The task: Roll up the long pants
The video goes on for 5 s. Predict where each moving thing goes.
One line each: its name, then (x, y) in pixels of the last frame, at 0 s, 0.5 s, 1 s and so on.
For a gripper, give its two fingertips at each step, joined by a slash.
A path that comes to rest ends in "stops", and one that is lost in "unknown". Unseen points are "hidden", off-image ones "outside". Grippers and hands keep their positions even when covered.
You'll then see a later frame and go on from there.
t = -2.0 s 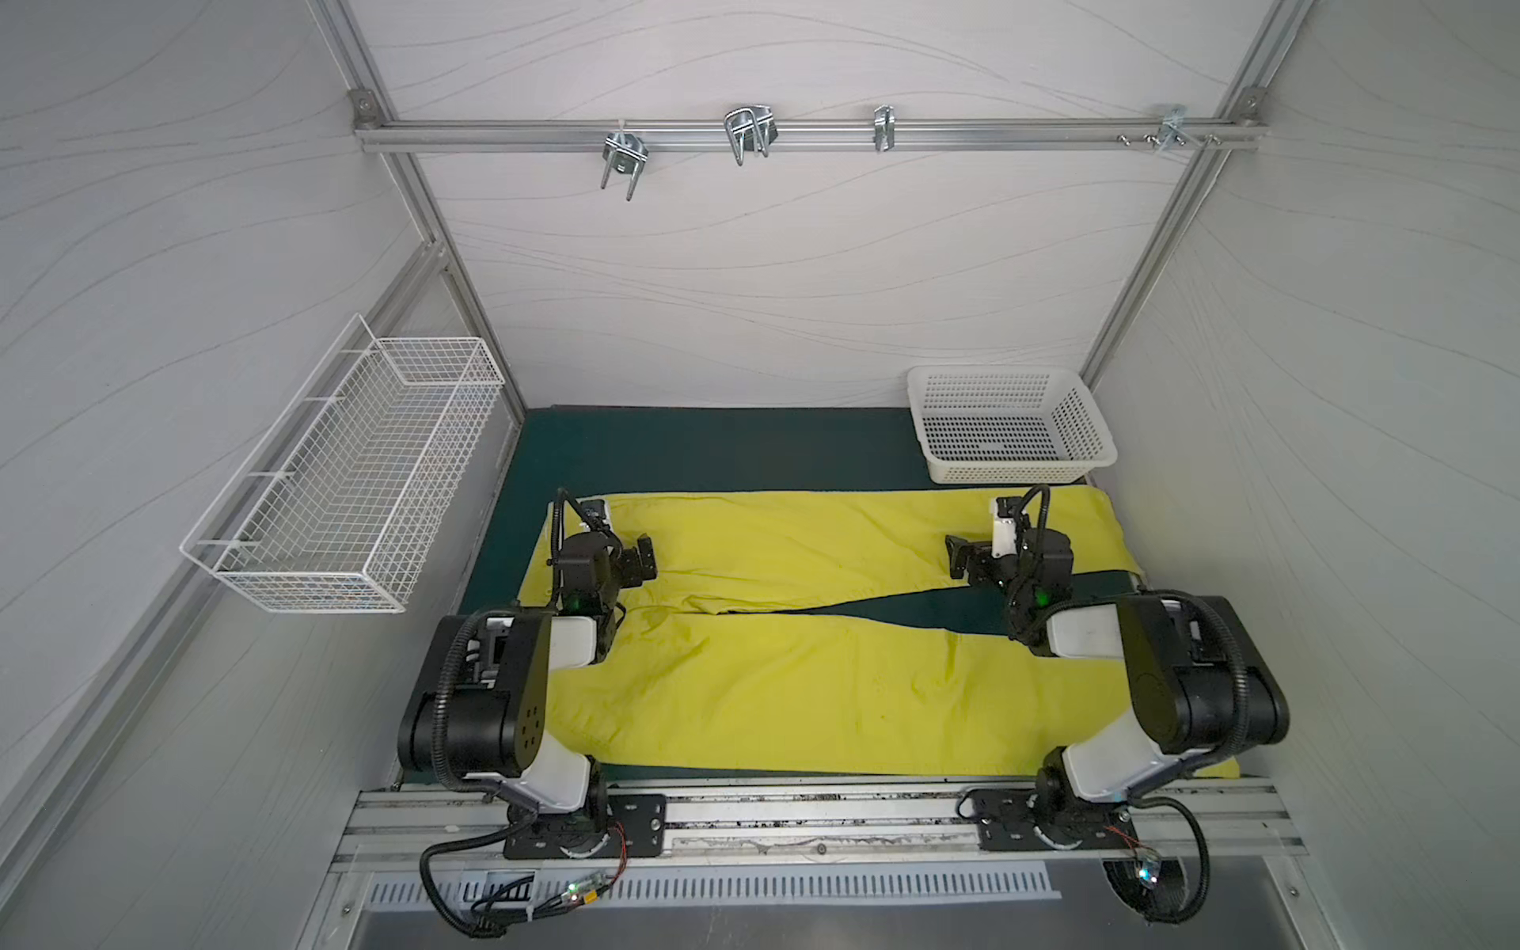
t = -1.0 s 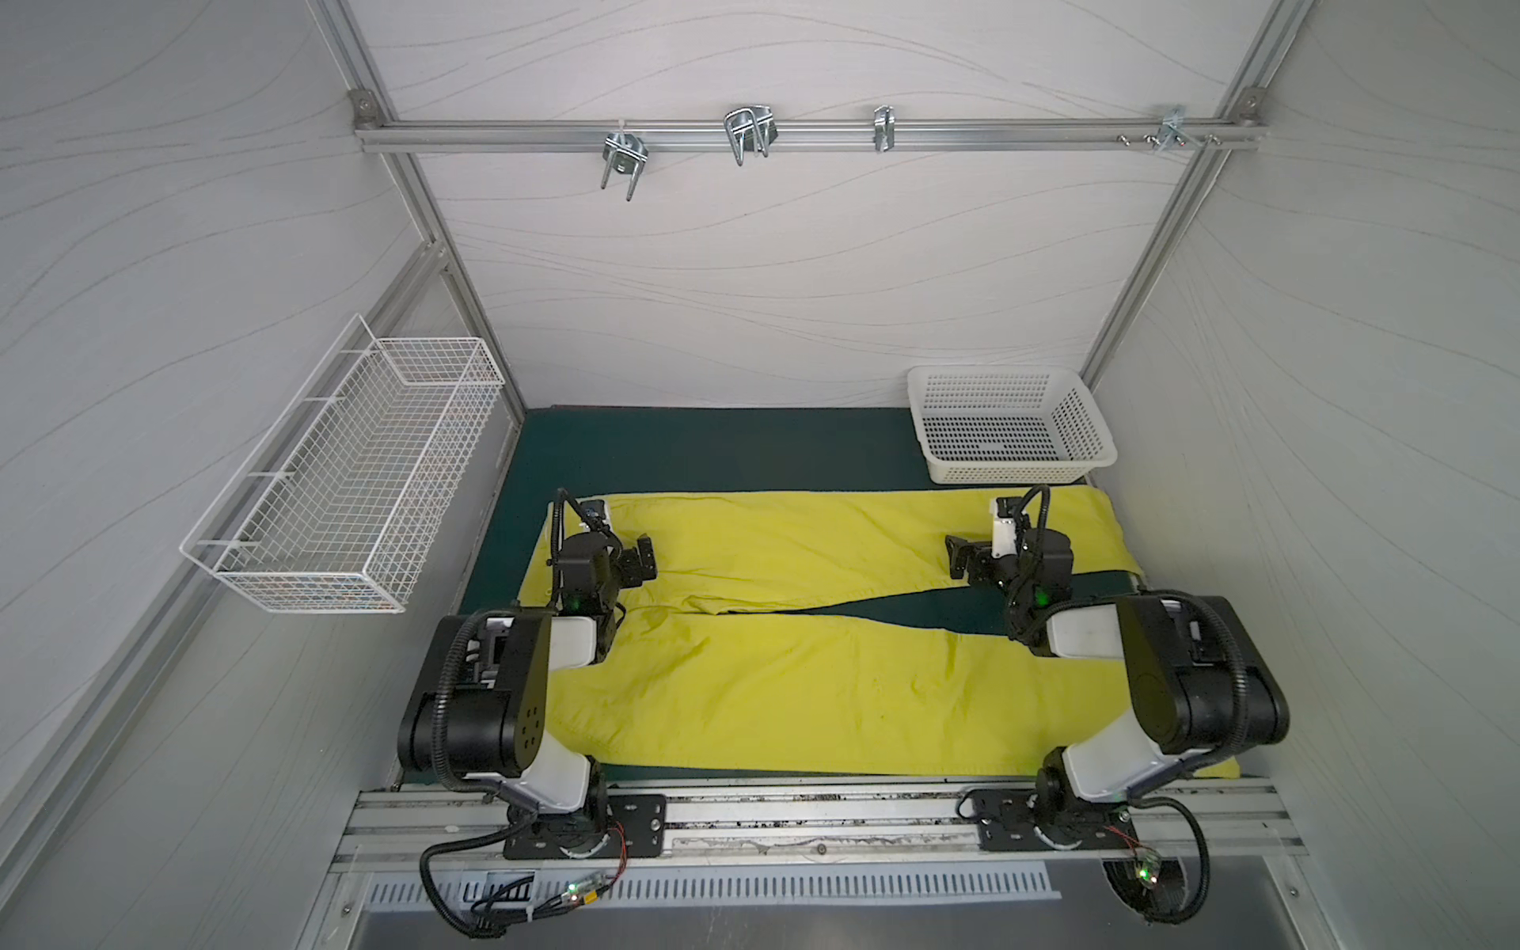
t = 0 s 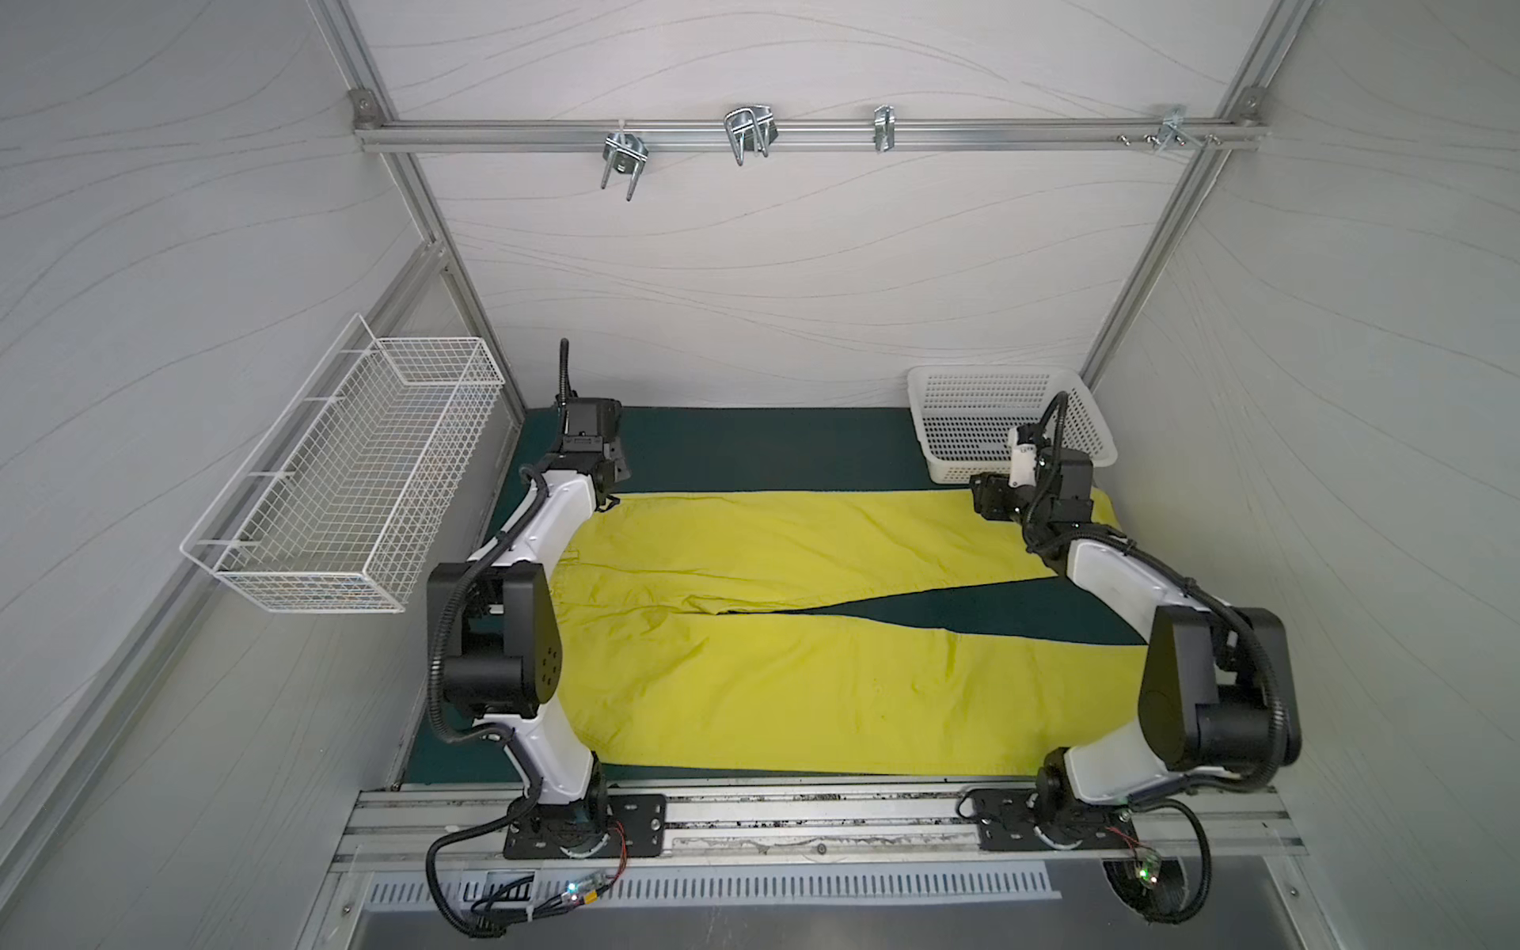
left gripper: (620, 499)/(617, 473) (572, 513)/(587, 494) (568, 503)/(584, 487) (563, 510)/(577, 494) (563, 506)/(577, 489) (562, 503)/(576, 487) (553, 503)/(565, 494) (553, 503)/(565, 494) (553, 503)/(565, 494) (553, 503)/(565, 494) (583, 470)/(590, 460)
right gripper: (979, 513)/(971, 480) (969, 520)/(955, 496) (981, 518)/(962, 496) (983, 518)/(964, 496) (984, 518)/(965, 496) (995, 516)/(978, 497) (1095, 522)/(1081, 503) (1096, 517)/(1083, 502) (1093, 499)/(1084, 487) (1095, 499)/(1088, 489) (1103, 509)/(1096, 500)

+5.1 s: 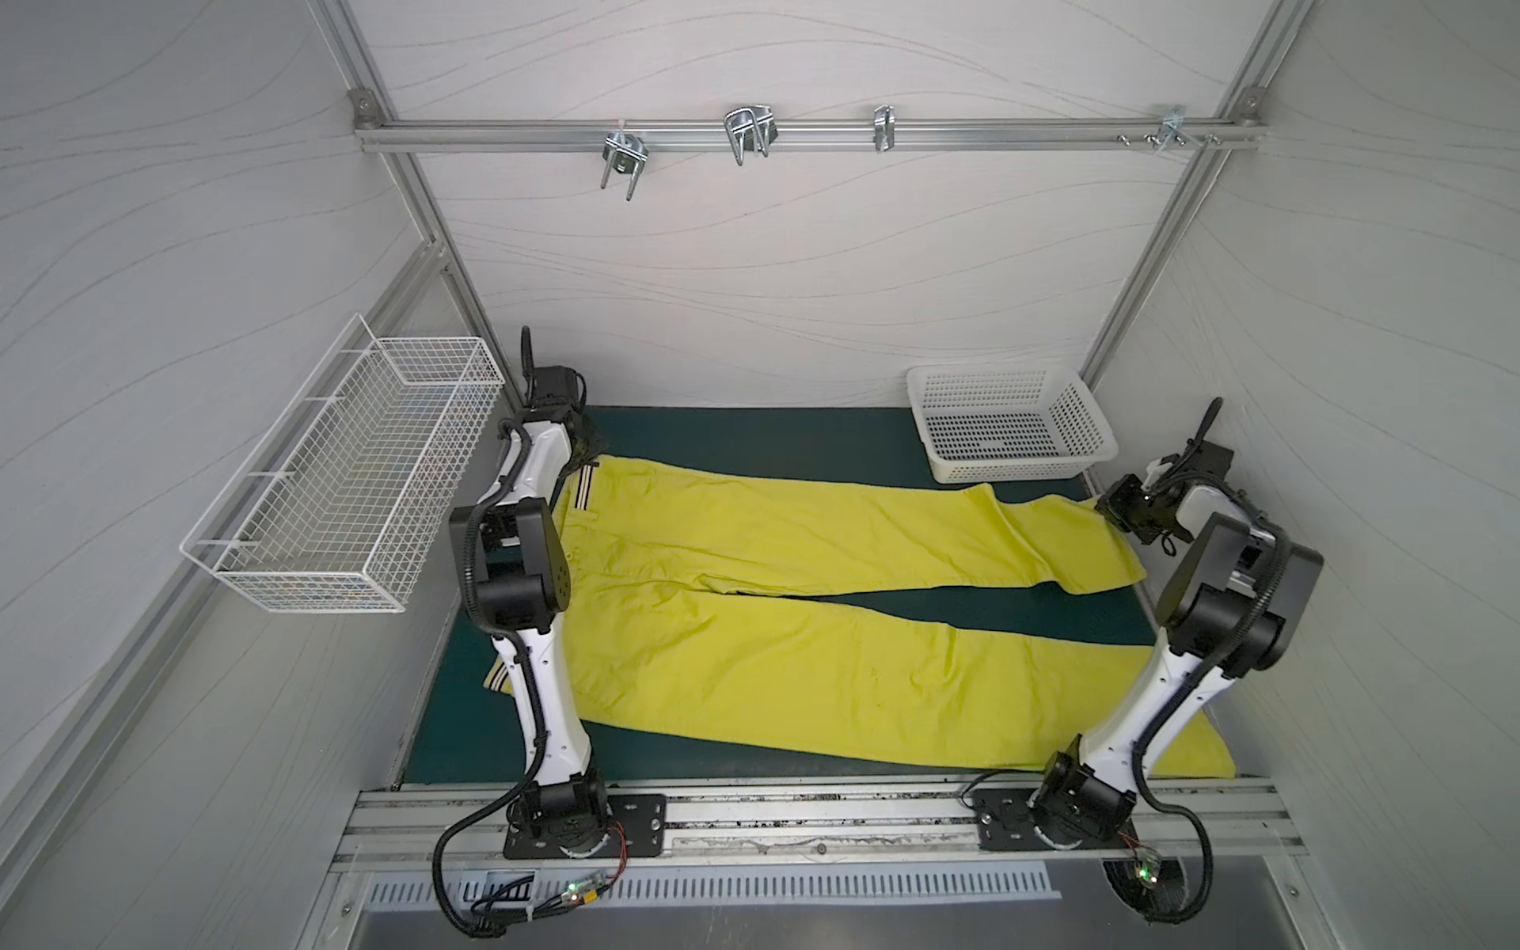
yellow long pants: (831, 615) (838, 585) (843, 557) (841, 551) (849, 544) (853, 541) (835, 548) (843, 535) (861, 523) (848, 528) (841, 537)
left gripper: (587, 465)/(594, 456) (597, 427)/(604, 417) (605, 392)/(612, 380) (599, 372)/(606, 360) (622, 356)/(629, 344) (641, 347)/(648, 335) (606, 349)/(613, 337) (634, 316)/(641, 304) (663, 318)/(670, 308) (640, 331)/(647, 321) (619, 347)/(626, 337)
right gripper: (1104, 511)/(1097, 501) (1126, 485)/(1121, 473) (1150, 467)/(1148, 453) (1190, 498)/(1186, 486) (1206, 501)/(1200, 489) (1181, 499)/(1176, 487) (1120, 537)/(1120, 523) (1141, 564)/(1145, 547) (1222, 501)/(1218, 489) (1156, 495)/(1151, 483) (1108, 515)/(1104, 502)

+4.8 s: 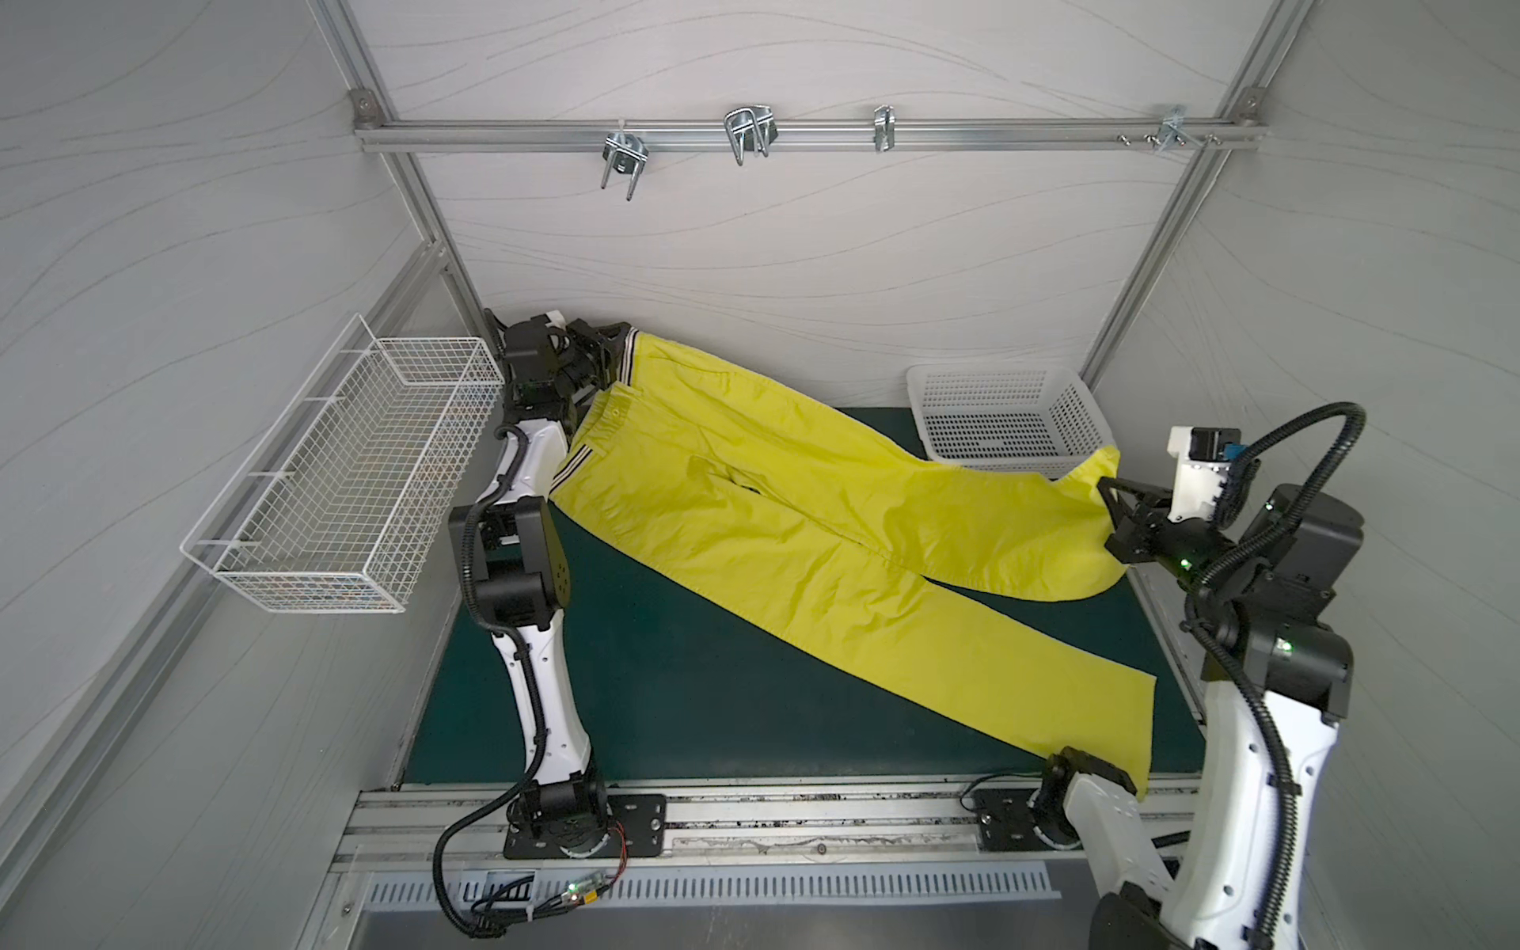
yellow long pants: (838, 532) (846, 546) (857, 556) (857, 563) (843, 565) (830, 563) (829, 563) (829, 563) (829, 563) (829, 564) (831, 582)
left gripper: (622, 340)/(629, 330) (613, 361)/(620, 351) (596, 382)/(603, 373) (589, 386)/(596, 376) (588, 386)/(595, 376) (587, 376)/(594, 366) (587, 371)/(594, 361) (587, 370)/(594, 361) (587, 369)/(594, 360) (590, 368)/(597, 359) (593, 383)/(600, 374)
right gripper: (1104, 494)/(1100, 482) (1114, 556)/(1114, 541) (1142, 625)/(1154, 594) (1149, 625)/(1168, 587) (1081, 570)/(1076, 532) (939, 509)/(917, 484) (864, 490)/(844, 476) (845, 472)/(826, 460) (843, 473)/(825, 463) (845, 487)/(833, 477) (826, 566)/(815, 554)

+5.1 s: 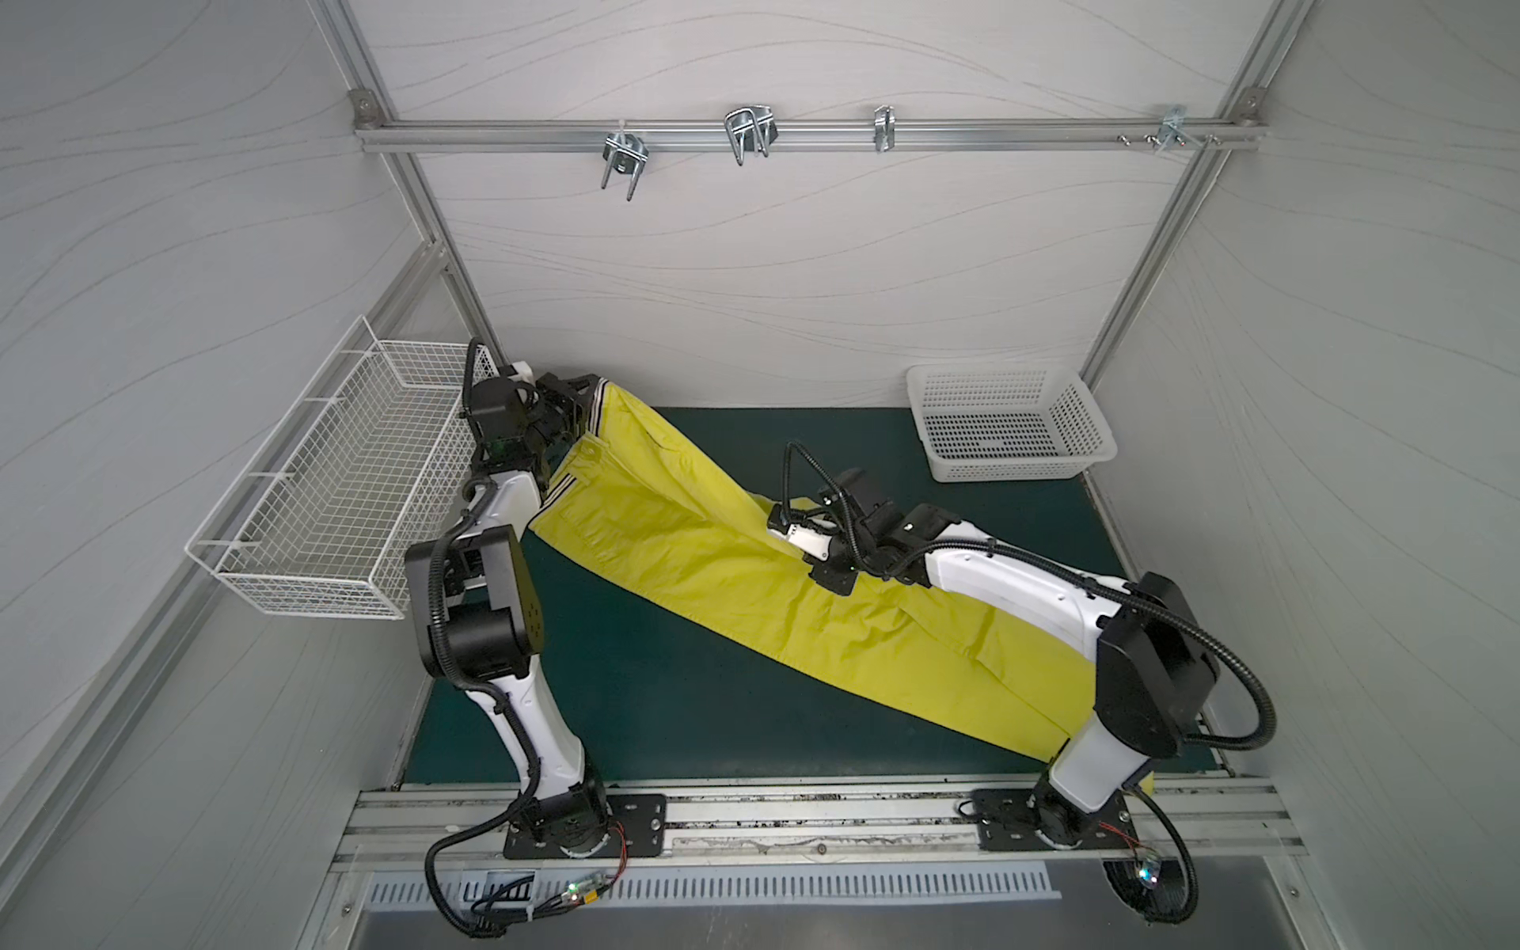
yellow long pants: (831, 587) (838, 601) (848, 615) (857, 625) (848, 625) stops
left gripper: (594, 387)/(601, 378) (598, 406)/(606, 397) (603, 432)/(613, 406) (598, 437)/(615, 404) (613, 438)/(629, 407) (610, 485)/(626, 458) (580, 599)/(600, 581) (566, 647)/(589, 635) (559, 642)/(582, 631) (566, 616)/(588, 600) (587, 553)/(600, 541)
right gripper: (822, 584)/(810, 572) (796, 620)/(786, 610) (786, 653)/(774, 644) (784, 667)/(769, 653) (813, 666)/(796, 644) (835, 659)/(814, 634) (843, 644)/(820, 622) (866, 628)/(841, 606) (885, 623)/(859, 600) stops

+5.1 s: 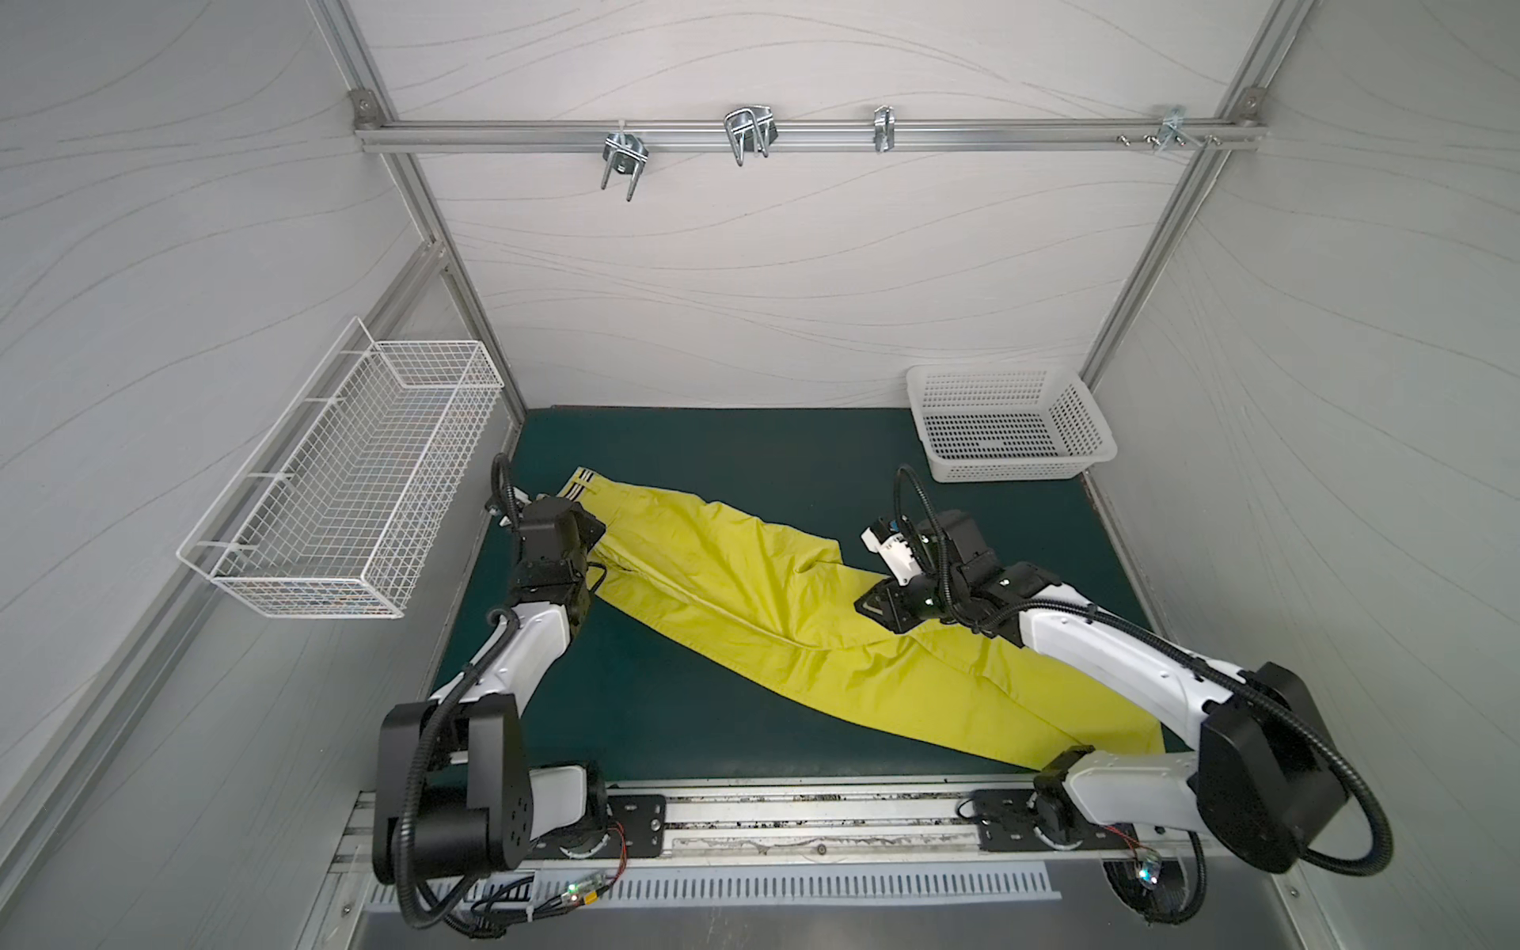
yellow long pants: (846, 622) (850, 620) (850, 625) (850, 625) (850, 625) (850, 625) (850, 625) (850, 625) (853, 624) (866, 620) (875, 610)
right gripper: (881, 625)/(855, 606) (867, 596)/(838, 575) (751, 522)/(724, 513) (723, 556)/(700, 548) (720, 539)/(696, 526) (722, 546)/(699, 530) (723, 547)/(703, 534) (724, 548)/(708, 537) (730, 546)/(716, 534) (746, 529)/(734, 517) (765, 497)/(753, 485)

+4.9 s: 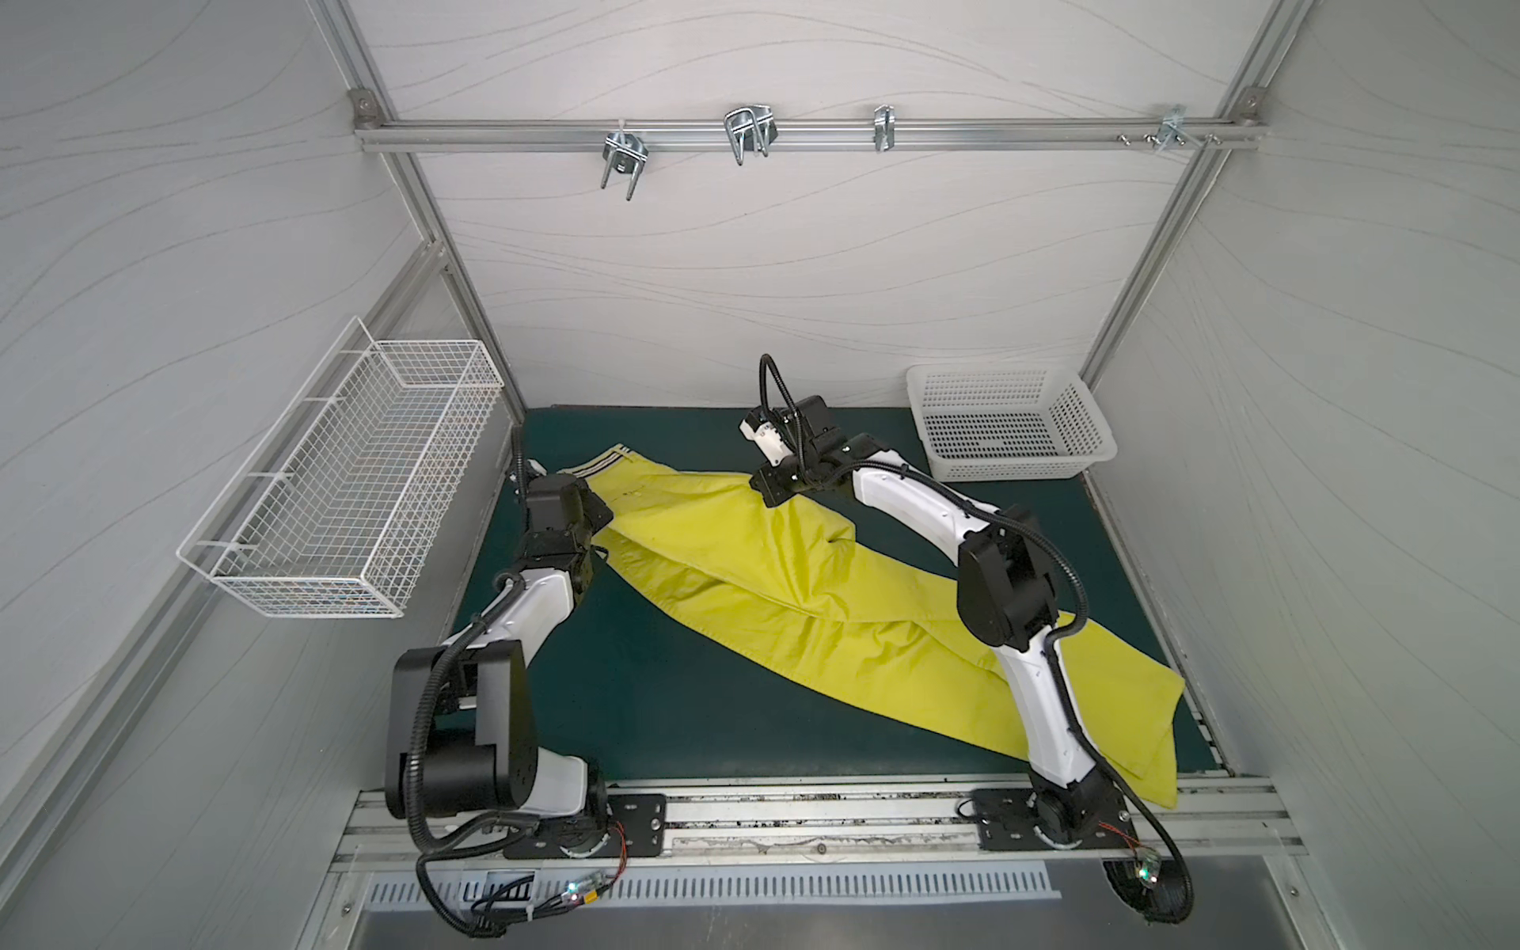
left gripper: (603, 522)/(613, 513) (609, 513)/(620, 502) (615, 503)/(627, 491) (624, 501)/(637, 488) (635, 504)/(648, 491) (646, 507)/(660, 493) (629, 520)/(647, 499) (587, 545)/(613, 512) stops
right gripper: (765, 496)/(753, 484) (768, 501)/(755, 489) (771, 506)/(757, 494) (775, 515)/(759, 502) (779, 526)/(760, 512) (784, 537)/(762, 521) (843, 550)/(820, 532) (943, 589)/(922, 572) (983, 677)/(958, 659) (998, 679)/(983, 648) (993, 665)/(986, 629)

